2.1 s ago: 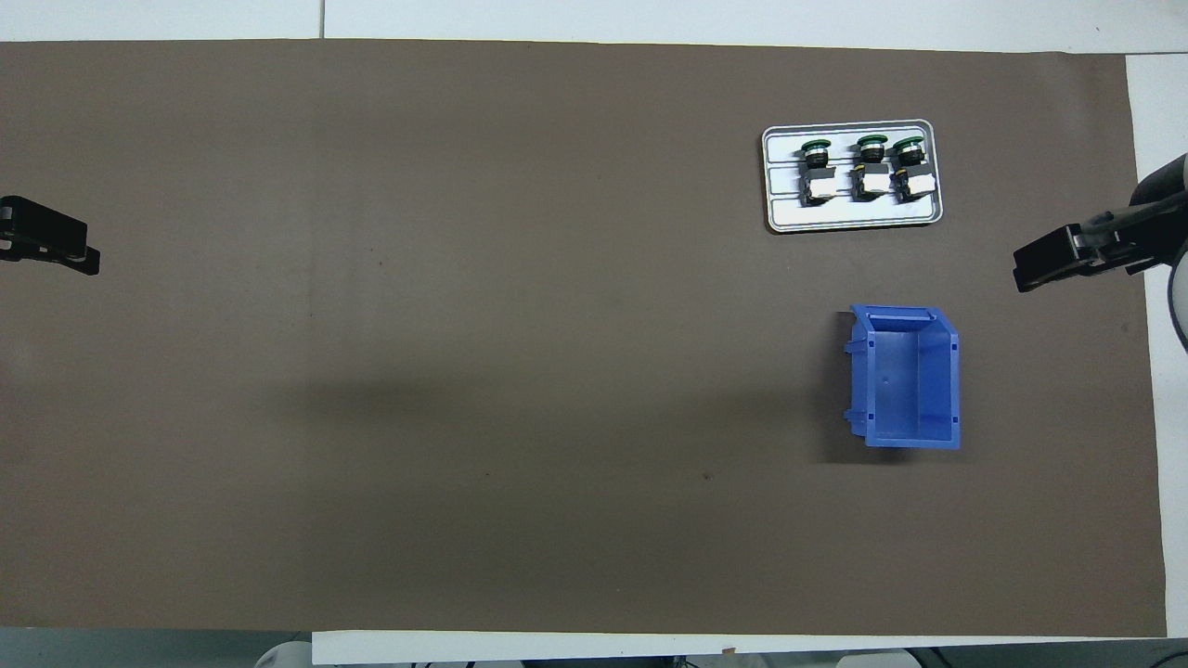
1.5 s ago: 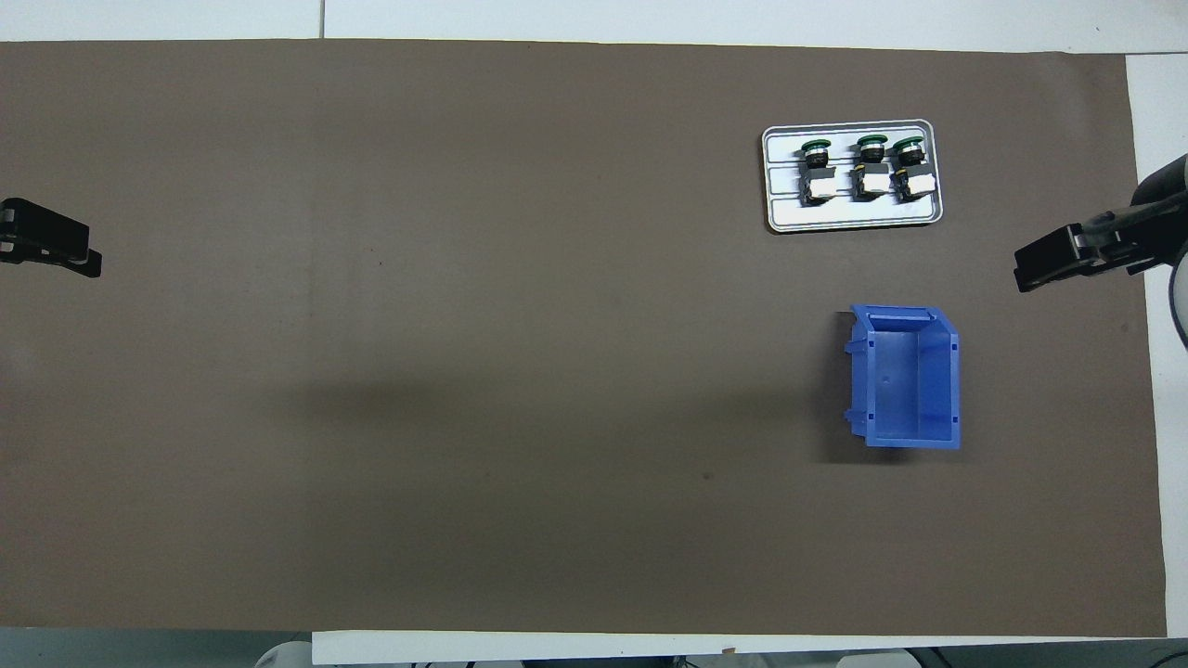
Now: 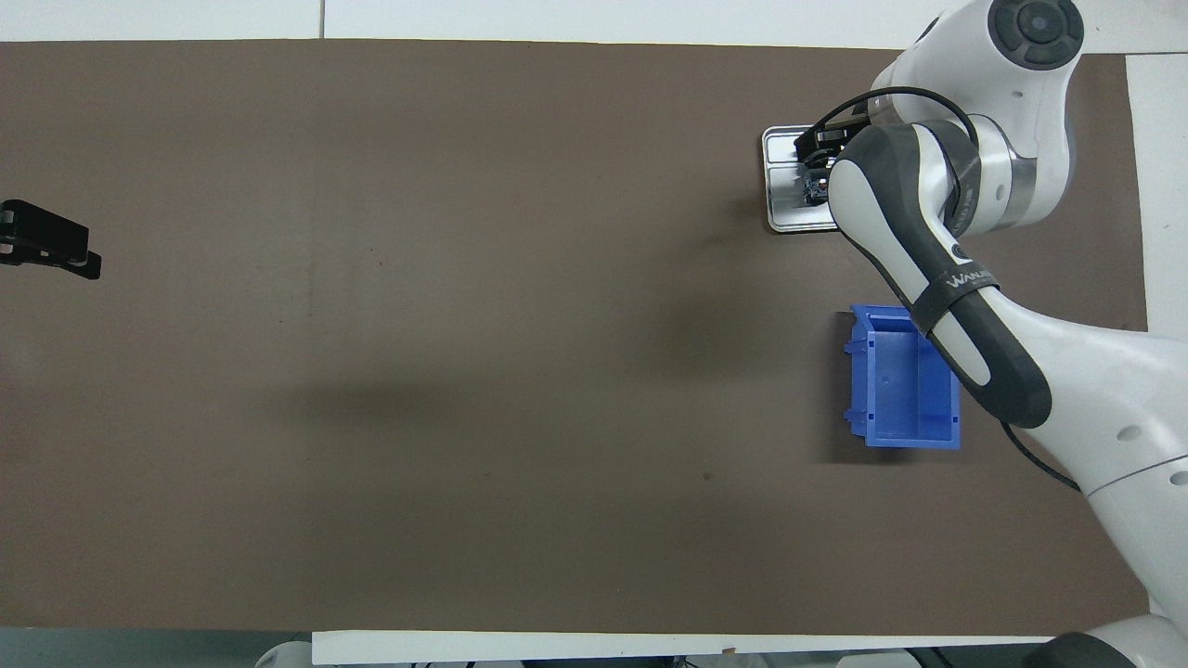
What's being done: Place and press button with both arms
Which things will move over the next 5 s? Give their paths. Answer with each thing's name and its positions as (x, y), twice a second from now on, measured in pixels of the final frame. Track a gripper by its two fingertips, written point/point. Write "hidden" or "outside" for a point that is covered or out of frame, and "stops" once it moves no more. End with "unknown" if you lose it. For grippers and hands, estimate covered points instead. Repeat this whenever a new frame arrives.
green push button: (817, 171) (817, 171) (818, 168) (820, 165) hidden hidden hidden hidden hidden hidden (544, 332)
robot's right gripper: (868, 147)/(808, 158) (845, 161)/(796, 169) (836, 177)/(793, 184) (839, 171)/(811, 176) (747, 227)/(715, 223) (620, 304)/(594, 285) (563, 328)/(550, 300) (543, 328)/(539, 299) (534, 345)/(533, 317) (543, 336)/(538, 268) (742, 276)/(703, 200)

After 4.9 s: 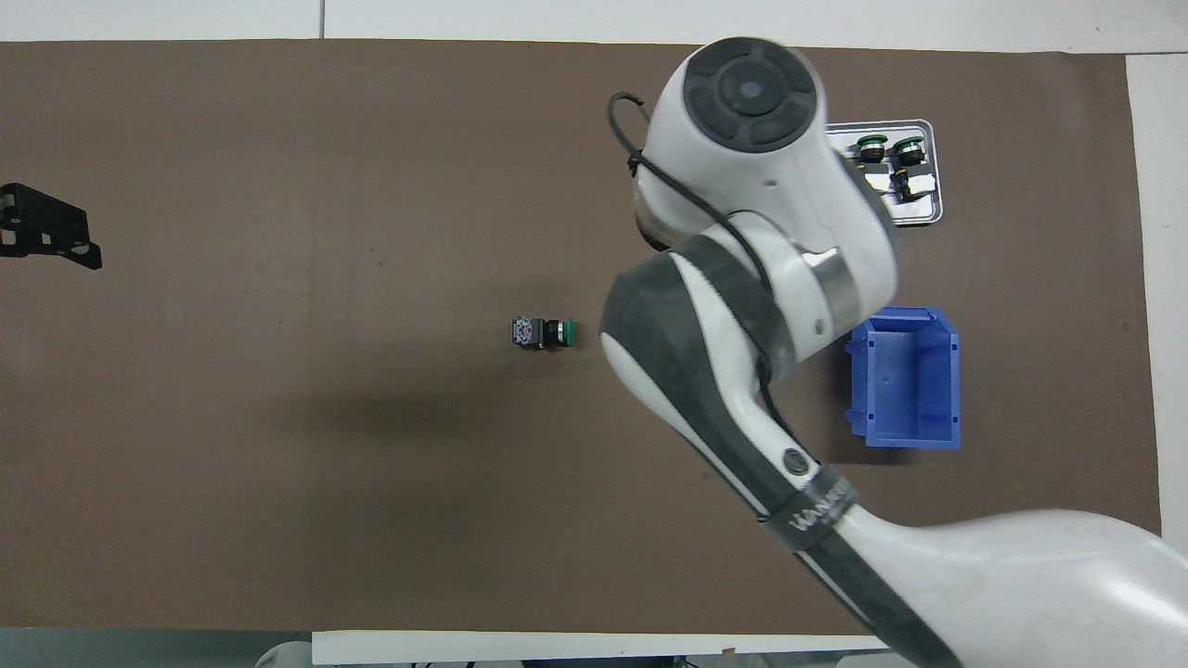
robot's left gripper: (85, 257)/outside (141, 248)/(40, 293) (224, 261)/(136, 318) (329, 260)/(271, 332) (444, 258)/(411, 330) (523, 282)/(505, 350) (549, 282)/(532, 345) (556, 298)/(542, 355) (552, 307)/(544, 352) (556, 313)/(549, 350) (555, 319)/(551, 343)
robot's right gripper: (675, 285)/(649, 209) (891, 266)/(823, 196) (1091, 278)/(984, 244) (1107, 267)/(1001, 264) (1144, 265)/(1038, 265) stops

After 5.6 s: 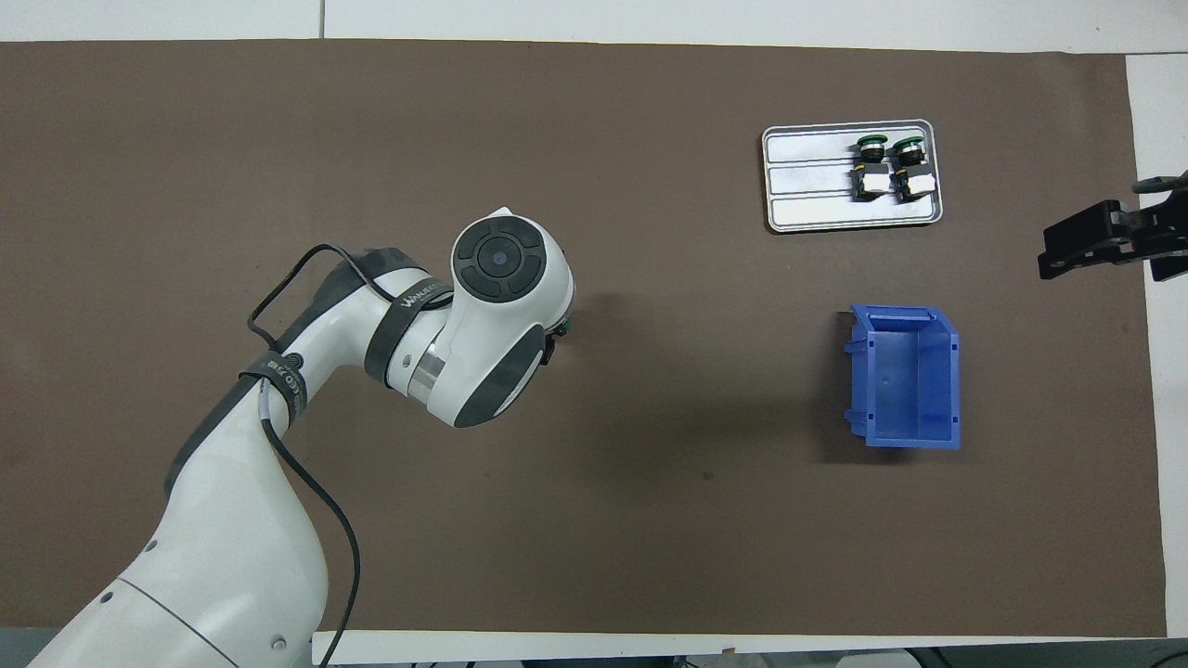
green push button: hidden hidden (552, 315) (544, 304) (529, 292) (527, 297) (526, 302) stops
robot's left gripper: (551, 302)/(548, 325) (552, 300)/(549, 325) (560, 303)/(556, 327) (546, 290)/(543, 316) (523, 273)/(524, 298) (522, 288)/(525, 312) (522, 284)/(527, 308) (525, 287)/(530, 311) (520, 280)/(528, 314) (505, 258)/(518, 301) (509, 255)/(524, 300)

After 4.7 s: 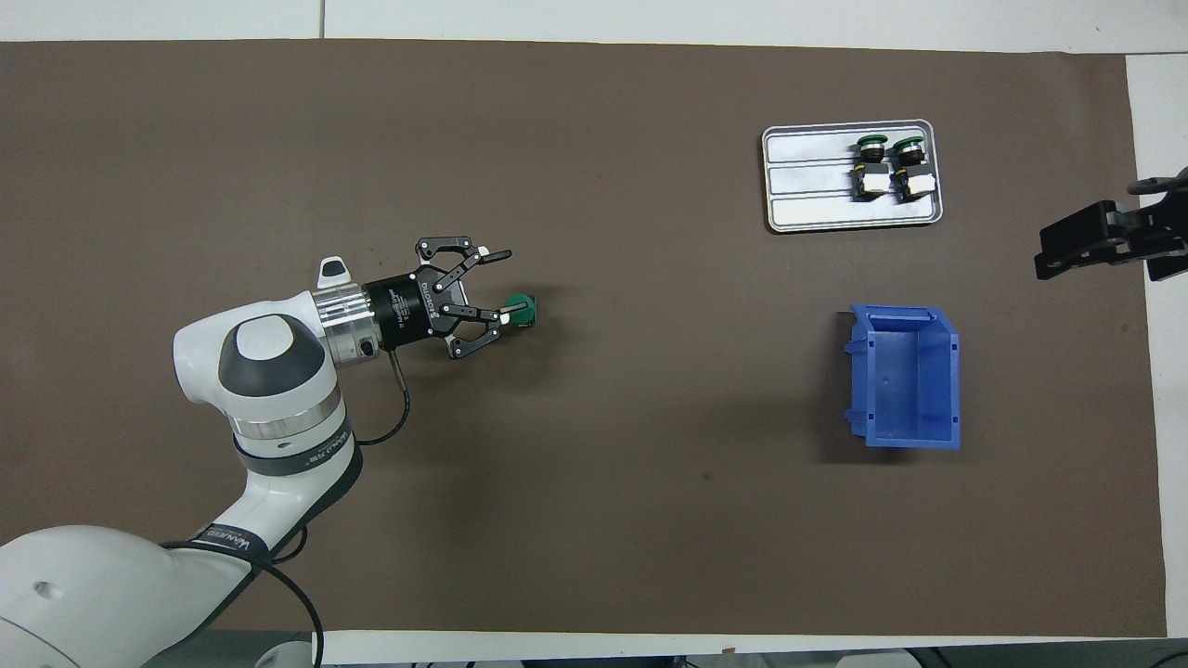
robot's left gripper: (503, 252)/(518, 299) (512, 263)/(523, 305) (511, 286)/(510, 298) (502, 277)/(499, 285) (509, 277)/(507, 280) (510, 280)/(508, 283) (511, 283)/(509, 286) (515, 284)/(512, 287) (476, 259)/(470, 267) (380, 243)/(343, 285) (267, 236)/(207, 294)
robot's right gripper: (1149, 269)/(1043, 268) (1149, 269)/(1043, 268) (1149, 269)/(1043, 268) (1149, 269)/(1043, 268) (1149, 269)/(1043, 268) (1147, 269)/(1041, 268) (1146, 269)/(1040, 268) (1146, 269)/(1040, 268) (1131, 266)/(1026, 268) (936, 243)/(839, 241) (678, 262)/(591, 255)

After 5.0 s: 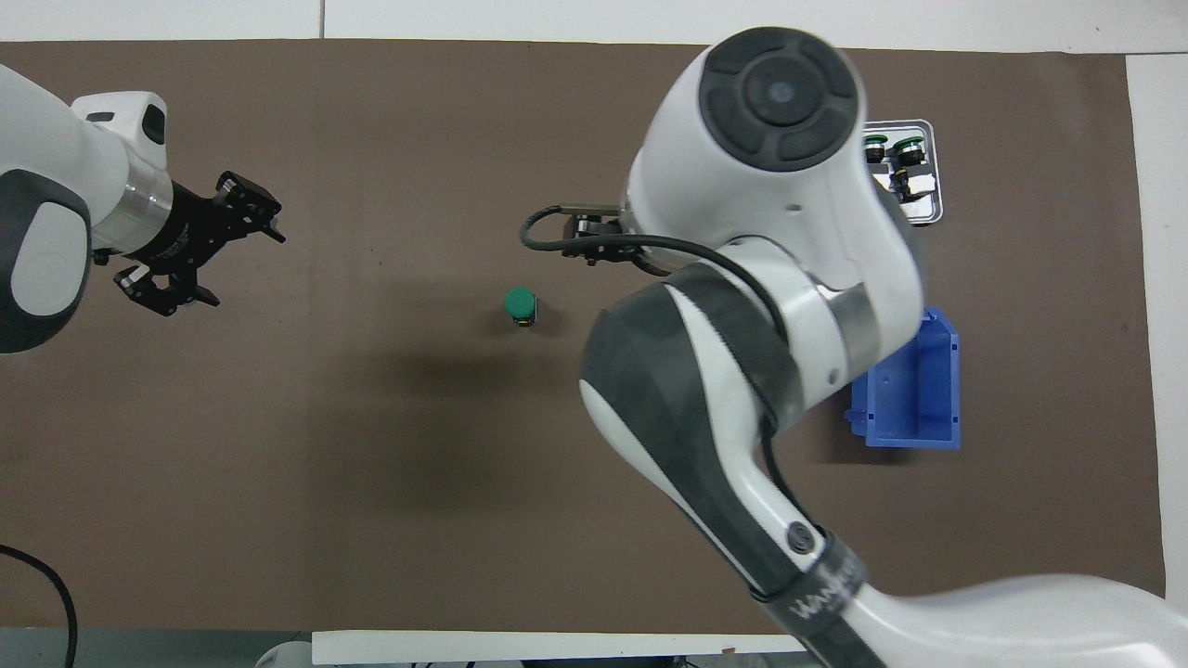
green push button: (522, 306) hidden hidden hidden hidden hidden hidden (936, 295) (930, 322) (907, 343) (898, 353)
robot's left gripper: (269, 236)/(208, 294) (132, 266)/(50, 312) (3, 300)/outside outside (65, 273)/outside (85, 278)/outside (87, 286)/outside (88, 285)/outside (93, 289)/outside (93, 288)/outside (83, 288)/outside
robot's right gripper: (681, 263)/(594, 255) (575, 273)/(502, 271) (560, 294)/(493, 294) (559, 301)/(505, 302) (550, 308)/(502, 309) (548, 308)/(523, 309) (708, 250)/(680, 253) (932, 289)/(904, 294) (939, 330)/(913, 334) (917, 348)/(892, 352) (907, 359)/(883, 362)

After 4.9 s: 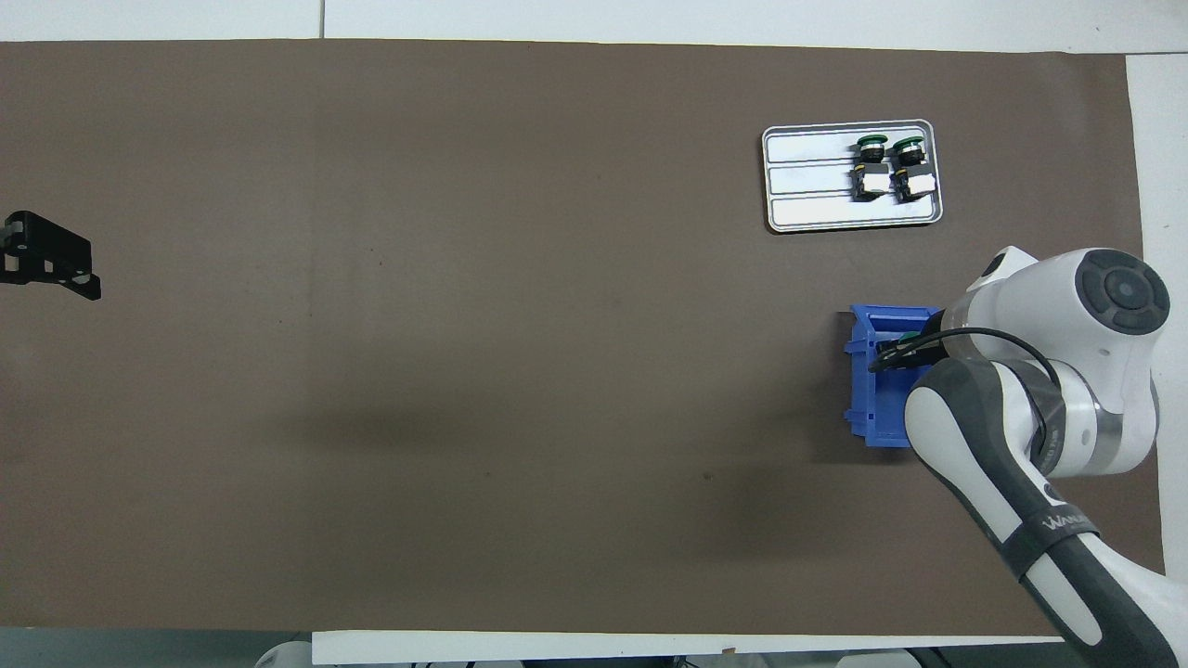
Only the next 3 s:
robot's right gripper: (908, 356)/(884, 360) (912, 358)/(879, 363) (917, 355)/(882, 361) (989, 318)/(922, 328) (1131, 279)/(1030, 291) (1180, 261)/(1073, 273) (1167, 267)/(1062, 279)

